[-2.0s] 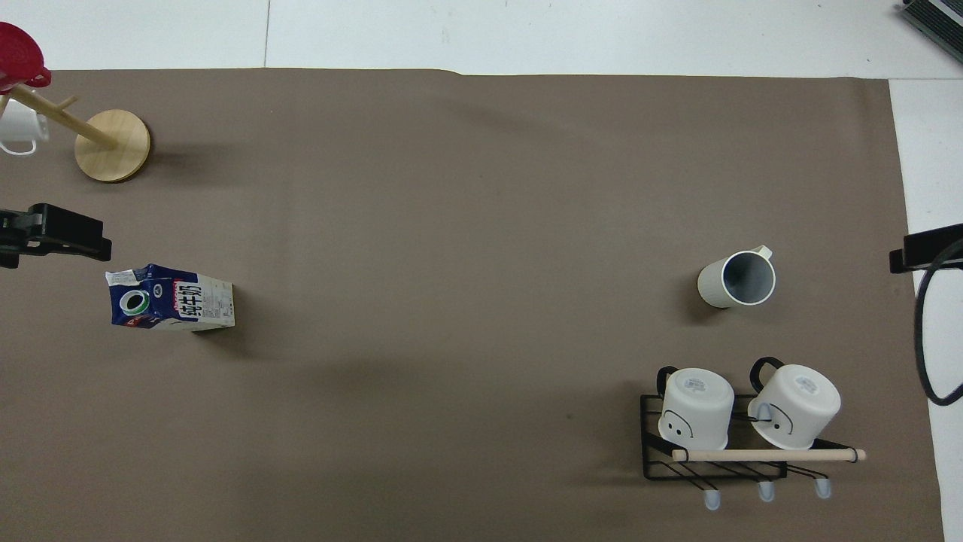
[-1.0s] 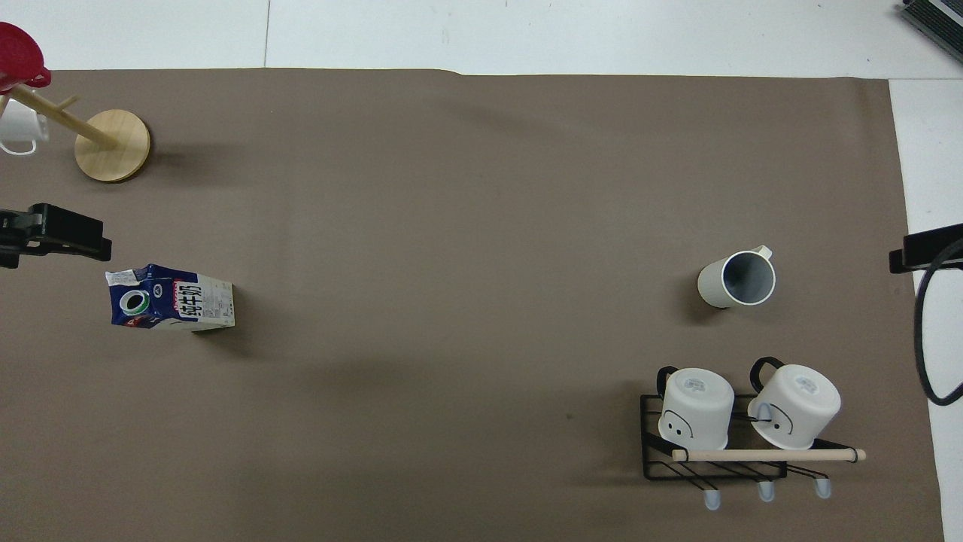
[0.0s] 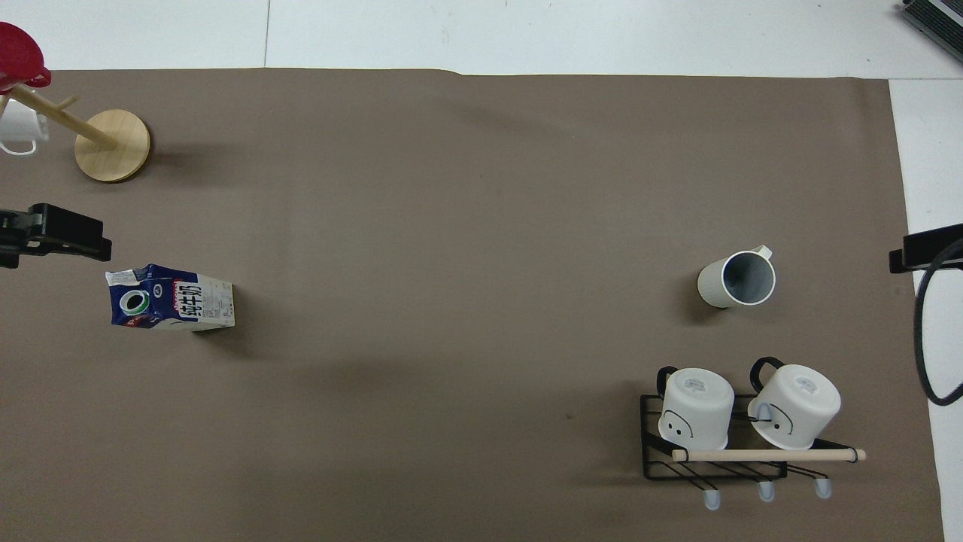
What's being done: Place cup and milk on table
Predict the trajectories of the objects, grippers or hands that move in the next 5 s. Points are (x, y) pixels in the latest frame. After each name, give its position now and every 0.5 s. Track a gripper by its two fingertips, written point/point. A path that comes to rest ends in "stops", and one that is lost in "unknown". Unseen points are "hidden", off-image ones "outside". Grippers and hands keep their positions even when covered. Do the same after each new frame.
robot's right gripper: outside/(898, 262) outside/(896, 258) outside/(895, 259) outside/(893, 256) outside/(892, 253) outside/(892, 255) outside/(887, 258) outside/(889, 259) outside/(888, 260) outside/(885, 262) (906, 267)/(825, 264)

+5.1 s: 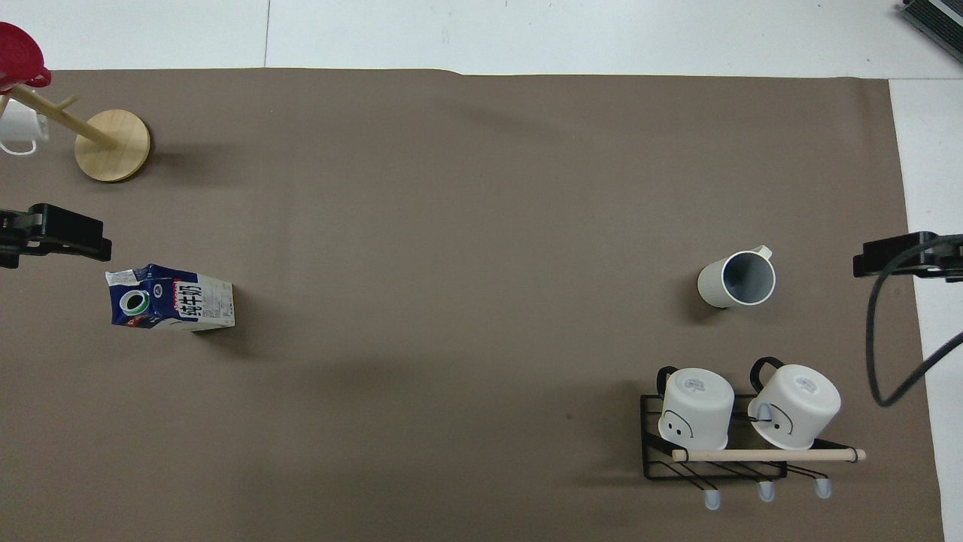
white cup with grey interior: (737, 279) (737, 279) (737, 279) (737, 279) (737, 279) (739, 274) (739, 273) (733, 249) (725, 242) hidden hidden
robot's right gripper: (896, 267)/(817, 265) (808, 273)/(741, 279) (763, 274)/(708, 292) (744, 271)/(696, 294) (733, 279)/(699, 296) (716, 283)/(714, 284) (717, 264)/(715, 265) (703, 247)/(700, 247) (622, 255)/(619, 255) (550, 266)/(548, 266) (491, 292)/(489, 292)

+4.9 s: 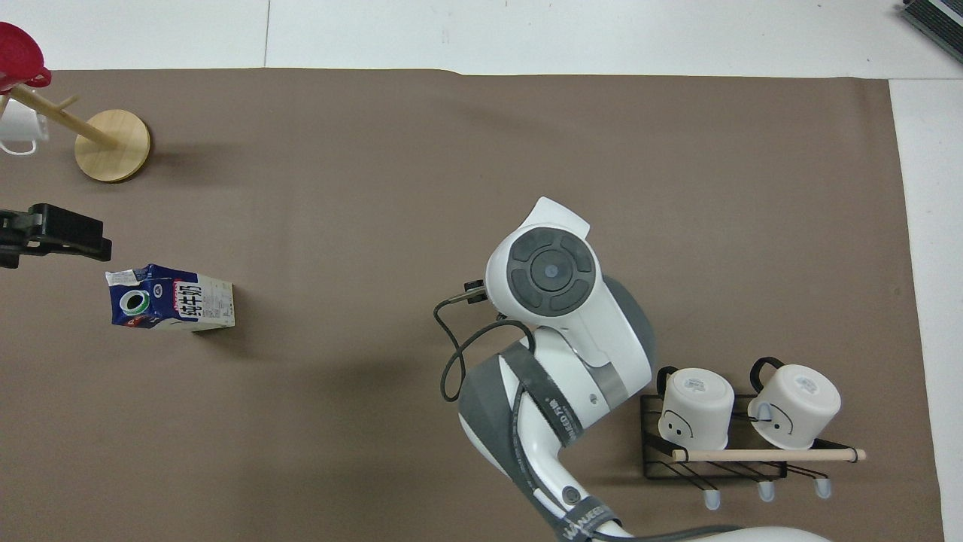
blue and white milk carton: (172, 298) (172, 298) (172, 298) (172, 298) (172, 298) (172, 298) (172, 298) (172, 298) (175, 295) (184, 286) (309, 296)
robot's left gripper: (100, 249)/(13, 257) (95, 250)/(7, 258) (89, 254)/(1, 263) (140, 296)/(64, 304) (146, 292)/(75, 300) (164, 287)/(97, 294) (157, 288)/(114, 292) (155, 288)/(118, 291) (152, 285)/(116, 288) (175, 273)/(137, 278) (318, 287)/(281, 292)
robot's right gripper: (507, 284)/(504, 285) (478, 297)/(476, 298) (473, 302)/(470, 302) (488, 297)/(458, 307) (488, 283)/(432, 297) (553, 274)/(487, 281) (683, 252)/(614, 256) (809, 243)/(737, 240) (906, 239)/(823, 237) outside/(894, 246) outside/(891, 266)

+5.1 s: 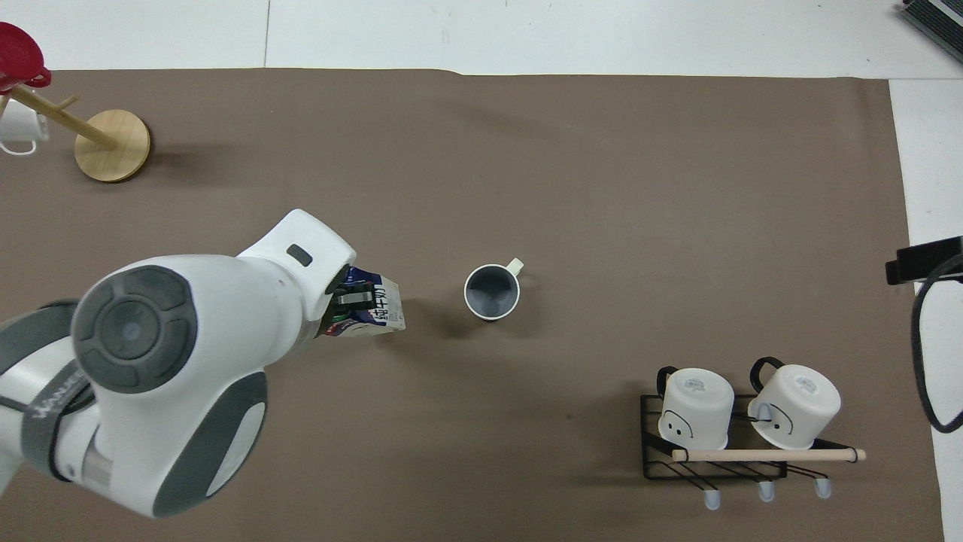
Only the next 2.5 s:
blue and white milk carton: (358, 301) (380, 297) stops
robot's left gripper: (352, 292)/(314, 297) (377, 281)/(342, 286) (393, 282)/(349, 288) (396, 279)/(329, 287) (296, 287)/(220, 286) (145, 282)/(58, 285)

